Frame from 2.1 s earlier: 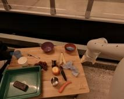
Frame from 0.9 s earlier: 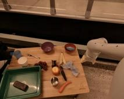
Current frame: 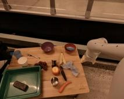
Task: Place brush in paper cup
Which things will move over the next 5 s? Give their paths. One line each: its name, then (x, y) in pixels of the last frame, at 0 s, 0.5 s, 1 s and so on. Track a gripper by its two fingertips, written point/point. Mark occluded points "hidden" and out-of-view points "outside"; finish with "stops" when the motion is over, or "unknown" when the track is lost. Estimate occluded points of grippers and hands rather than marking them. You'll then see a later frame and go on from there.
apple: (56, 71) (56, 71) (56, 71) (56, 71) (56, 71) (56, 71) (56, 71) (56, 71) (55, 70) (54, 70) (53, 70)
robot's right gripper: (82, 62)/(94, 63) (81, 62)/(93, 63) (72, 62)/(82, 61) (62, 63)/(72, 61) (56, 63)/(66, 61) (56, 65)/(67, 62) (59, 69)/(70, 67) (59, 73)/(68, 71) (58, 75)/(68, 72) (61, 72)/(70, 69) (59, 70)/(68, 67)

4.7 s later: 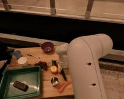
black-handled brush: (60, 69) (60, 69) (60, 69) (59, 69) (59, 69) (59, 68) (59, 64) (52, 58) (45, 55) (45, 55) (41, 57)
apple: (54, 70) (52, 70) (50, 70) stops
robot's right gripper: (60, 72)/(69, 68) (57, 69)/(67, 66) (55, 68)/(64, 65) (56, 68)/(62, 66) (60, 67)/(61, 67) (60, 67)/(61, 66) (61, 62)/(61, 62) (56, 55)/(56, 55) (47, 54)/(47, 54) (47, 54)/(47, 54) (43, 56)/(44, 56)

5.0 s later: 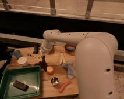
black-handled brush: (41, 57) (36, 59) (32, 61) (30, 62) (30, 62) (30, 61) (33, 62) (32, 62) (31, 61) (29, 62) (29, 62)
robot's right gripper: (43, 56)/(44, 56) (37, 57)/(38, 57) (33, 59)/(33, 59) (31, 60)/(32, 60) (30, 61)/(30, 60) (31, 60)/(31, 60) (34, 60)/(34, 60) (33, 60)/(34, 59) (31, 59)/(31, 59) (28, 62)/(31, 58) (27, 63)/(33, 56)

